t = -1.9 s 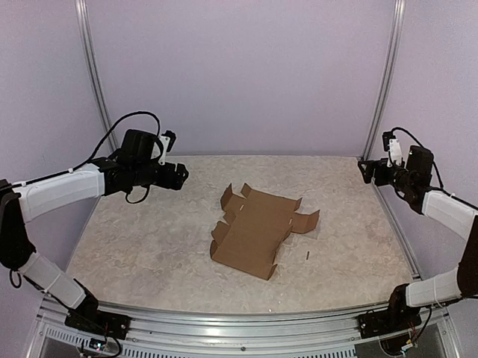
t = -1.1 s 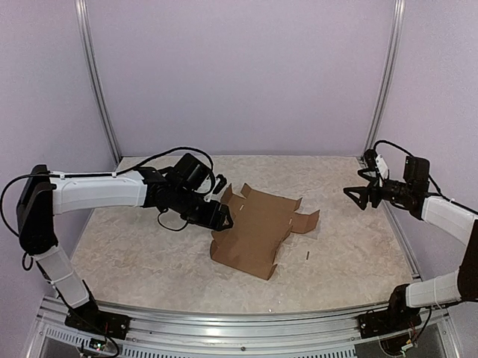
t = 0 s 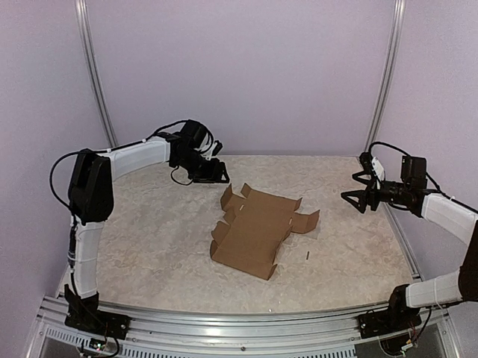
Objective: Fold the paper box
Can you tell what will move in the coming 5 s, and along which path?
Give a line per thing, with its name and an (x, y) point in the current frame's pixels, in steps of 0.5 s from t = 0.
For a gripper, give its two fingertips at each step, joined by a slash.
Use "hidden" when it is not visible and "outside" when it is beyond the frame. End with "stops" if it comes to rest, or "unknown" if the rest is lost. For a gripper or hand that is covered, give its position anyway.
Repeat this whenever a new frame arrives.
brown cardboard box: (258, 230) (258, 230) (259, 240) (260, 242) (260, 237) (263, 230) (262, 229) (256, 231) (257, 236) (259, 240) (261, 242)
robot's left gripper: (215, 183)/(229, 182) (223, 197)/(228, 197) (225, 204)/(225, 204) (226, 193)/(226, 193) (223, 193)/(223, 193) (223, 188)/(224, 188) (220, 191)/(226, 194) (176, 193)/(191, 199) (186, 219)/(199, 224) (204, 219)/(214, 226) (209, 222)/(218, 230)
robot's right gripper: (342, 195)/(353, 176) (341, 195)/(352, 176) (325, 171)/(334, 156) (294, 189)/(299, 181) (291, 199)/(296, 189) (288, 197)/(289, 196) (285, 195)/(285, 195) (269, 194)/(269, 194) (265, 199)/(265, 198) (262, 207)/(262, 206) (262, 204)/(262, 203)

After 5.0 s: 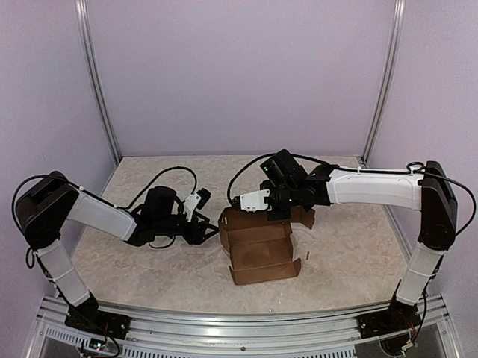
brown cardboard box: (261, 242) (257, 236) (260, 234) (266, 233) (271, 236) (276, 239) (280, 241) (283, 243) (285, 241) (288, 239) (289, 239)
robot's left gripper: (209, 222)/(218, 231) (217, 226)/(223, 237) (220, 226)/(227, 236) (221, 218)/(228, 227) (227, 213)/(233, 223) (234, 210)/(240, 219) (239, 210)/(244, 220) (247, 203)/(252, 214) (245, 210)/(250, 221) (250, 211)/(254, 220) (263, 210)/(268, 218)
robot's right gripper: (262, 204)/(262, 203) (258, 200)/(258, 199) (260, 201)/(260, 200) (260, 199)/(260, 197) (264, 200)/(264, 199) (270, 201)/(270, 200) (272, 202)/(272, 201) (276, 199)/(276, 198) (281, 204)/(281, 203) (282, 203)/(282, 202) (289, 204)/(289, 203)

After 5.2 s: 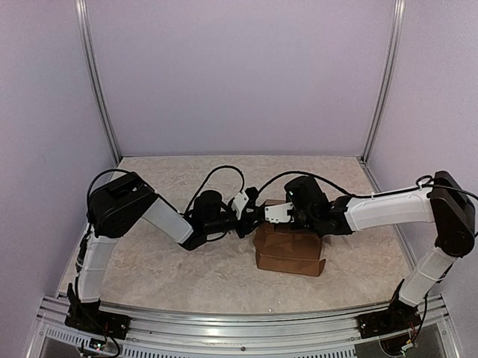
brown cardboard box: (290, 239) (293, 235) (297, 230) (297, 230) (293, 234) (291, 238) (300, 237) (297, 238) (295, 239) (293, 240) (288, 241)
robot's left gripper: (262, 211)/(267, 218) (260, 211)/(265, 218) (260, 211)/(265, 218) (260, 211)/(265, 218) (261, 211)/(266, 218) (265, 211)/(270, 218) (275, 209)/(280, 216) (278, 206)/(285, 216) (272, 214)/(277, 223) (276, 209)/(280, 215) (276, 204)/(282, 211)
robot's right gripper: (290, 204)/(290, 203) (282, 215)/(282, 207) (285, 200)/(286, 193) (294, 190)/(296, 180) (292, 204)/(293, 194) (290, 210)/(290, 202) (294, 211)/(295, 204) (296, 210)/(296, 203) (294, 211)/(295, 205) stops

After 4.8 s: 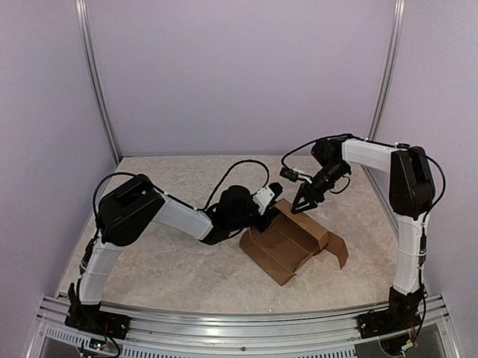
robot's left gripper: (276, 204)/(281, 211) (276, 205)/(282, 214) (272, 209)/(277, 217) (274, 212)/(277, 216) (276, 207)/(282, 215) (281, 208)/(284, 212) (281, 207)/(283, 208) (274, 205)/(279, 208) (262, 203)/(275, 213) (260, 208)/(270, 216) (261, 210)/(268, 216)
robot's right gripper: (293, 212)/(294, 207) (293, 212)/(294, 207) (292, 212)/(294, 207) (293, 210)/(295, 205) (293, 212)/(295, 207) (293, 212)/(295, 207) (294, 210)/(296, 206) (293, 206)/(295, 202) (305, 192)/(309, 188) (302, 196)/(306, 192) (297, 203)/(299, 201)

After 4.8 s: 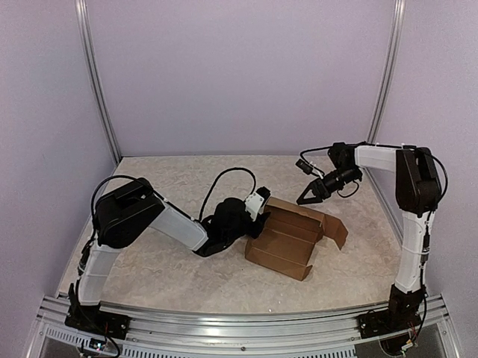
brown cardboard box: (288, 236) (286, 236) (284, 235) (285, 234) (289, 232) (291, 231) (289, 232) (294, 229) (286, 238) (286, 247) (288, 251)
robot's left gripper: (260, 207)/(269, 214) (262, 207)/(269, 213) (266, 204)/(272, 209) (270, 201)/(275, 204) (269, 205)/(274, 209) (268, 203)/(273, 206) (273, 200)/(277, 203) (274, 199)/(275, 200) (265, 206)/(277, 213) (264, 211)/(281, 228) (263, 208)/(279, 226)
robot's right gripper: (299, 202)/(301, 200) (295, 205)/(296, 205) (294, 206)/(294, 207) (293, 208)/(292, 210) (283, 197)/(283, 199) (280, 197)/(281, 201) (284, 198)/(284, 202) (285, 199)/(285, 203) (283, 197)/(284, 203) (291, 191)/(293, 194) (322, 200)/(327, 192)

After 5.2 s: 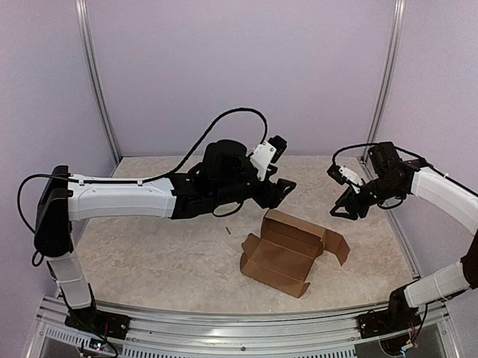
brown cardboard box: (288, 251) (288, 253) (283, 256) (269, 256) (265, 255) (264, 254) (264, 253) (266, 253) (263, 254) stops
robot's left gripper: (277, 172)/(294, 187) (287, 200)/(298, 213) (281, 210)/(291, 223) (256, 213)/(269, 223) (250, 212)/(263, 222) stops
robot's right gripper: (332, 212)/(338, 204) (362, 227)/(369, 216) (341, 259)/(344, 244) (310, 241)/(312, 226) (331, 219)/(334, 206) (312, 239)/(314, 224) (301, 239)/(302, 224) (293, 238)/(296, 225) (295, 242)/(297, 227) (303, 239)/(302, 220) (319, 226)/(320, 212)

